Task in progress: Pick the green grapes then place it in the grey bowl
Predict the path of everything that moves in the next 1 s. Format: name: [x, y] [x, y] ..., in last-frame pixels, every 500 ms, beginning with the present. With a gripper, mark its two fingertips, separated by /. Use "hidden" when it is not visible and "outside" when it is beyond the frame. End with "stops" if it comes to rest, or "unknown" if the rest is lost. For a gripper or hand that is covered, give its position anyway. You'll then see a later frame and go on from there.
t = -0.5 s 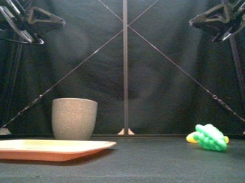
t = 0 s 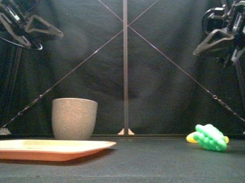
left gripper: [62, 34]/[62, 37] [64, 39]/[62, 42] [65, 42]/[64, 44]
right gripper: [194, 52]/[195, 55] [203, 60]/[210, 84] [207, 95]/[223, 115]

